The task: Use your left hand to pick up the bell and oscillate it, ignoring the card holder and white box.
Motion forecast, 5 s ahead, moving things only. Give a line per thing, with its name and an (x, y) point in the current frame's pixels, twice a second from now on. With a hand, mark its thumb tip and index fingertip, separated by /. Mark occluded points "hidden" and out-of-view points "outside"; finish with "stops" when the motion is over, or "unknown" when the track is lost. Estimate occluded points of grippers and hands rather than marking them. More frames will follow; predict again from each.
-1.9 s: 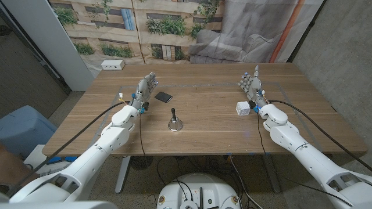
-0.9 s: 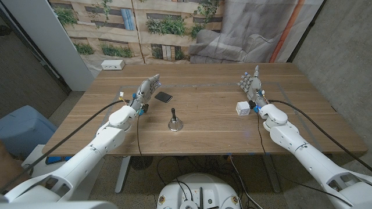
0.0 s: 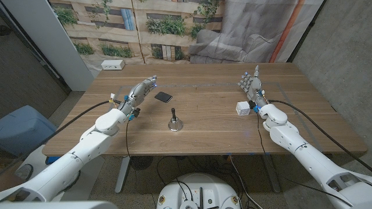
left robot hand: (153, 80)/(156, 76) (155, 82)/(156, 76) (155, 89)/(157, 81) (157, 96)/(159, 87) (159, 104)/(163, 93) (162, 111)/(167, 99) (166, 115)/(170, 102) (169, 119)/(172, 105) (173, 121)/(175, 107) (175, 121)/(176, 109) (176, 120)/(177, 111)

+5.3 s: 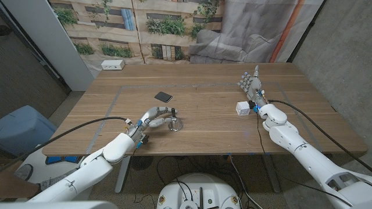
silver hand bell with black handle: (175, 122) (175, 122) (175, 122) (176, 121) (176, 117) (176, 114) (176, 109) (176, 105) (177, 102) (177, 104) (177, 107)
left robot hand: (176, 119)/(177, 111) (176, 117)/(175, 111) (176, 116)/(175, 111) (176, 115)/(175, 110) (176, 111)/(175, 106) (176, 107)/(175, 102) (176, 103)/(175, 98) (177, 101)/(177, 96) (177, 100)/(179, 95) (177, 101)/(178, 96) (177, 103)/(177, 98)

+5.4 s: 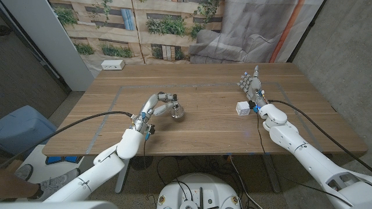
silver hand bell with black handle: (177, 109) (178, 113) (181, 116) (183, 119) (184, 118) (183, 116) (181, 114) (182, 112) stops
left robot hand: (177, 104)/(176, 99) (178, 105)/(176, 101) (180, 107)/(177, 104) (182, 110)/(179, 107) (183, 109)/(179, 106) (182, 108)/(179, 104) (181, 107)/(180, 102) (183, 106)/(182, 102) stops

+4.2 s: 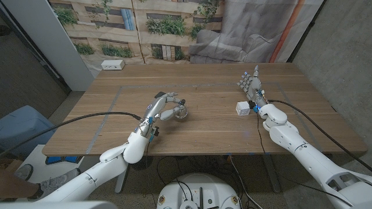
silver hand bell with black handle: (181, 110) (181, 110) (180, 111) (179, 112) (179, 114) (179, 117) (180, 120) (181, 122) (182, 122) (181, 117) (180, 112)
left robot hand: (183, 107)/(183, 103) (183, 107)/(184, 103) (182, 107)/(182, 103) (181, 107)/(180, 102) (180, 108)/(178, 104) (180, 110)/(177, 106) (180, 112)/(177, 108) (180, 113)/(177, 110) (181, 113)/(178, 110) (181, 109)/(178, 105) (181, 106)/(179, 101)

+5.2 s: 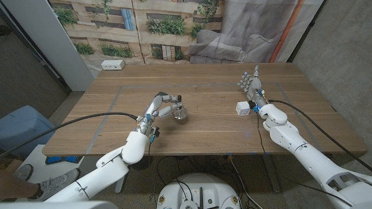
silver hand bell with black handle: (180, 110) (179, 107) (178, 105) (176, 107) (175, 108) (172, 109) (169, 111) (165, 115) (163, 117) stops
left robot hand: (181, 105)/(179, 100) (180, 103)/(180, 98) (179, 102)/(180, 97) (177, 102)/(176, 97) (175, 102)/(173, 98) (172, 103)/(170, 99) (169, 105)/(166, 101) (165, 108)/(163, 104) (163, 111)/(161, 107) stops

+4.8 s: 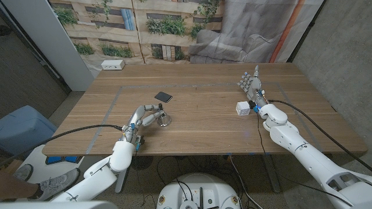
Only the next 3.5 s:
left robot hand: (163, 112)/(160, 107) (162, 112)/(160, 107) (163, 112)/(161, 104) (164, 109)/(161, 98) (164, 104)/(162, 94) (162, 97)/(159, 89) (157, 91)/(155, 85) (153, 88)/(151, 84)

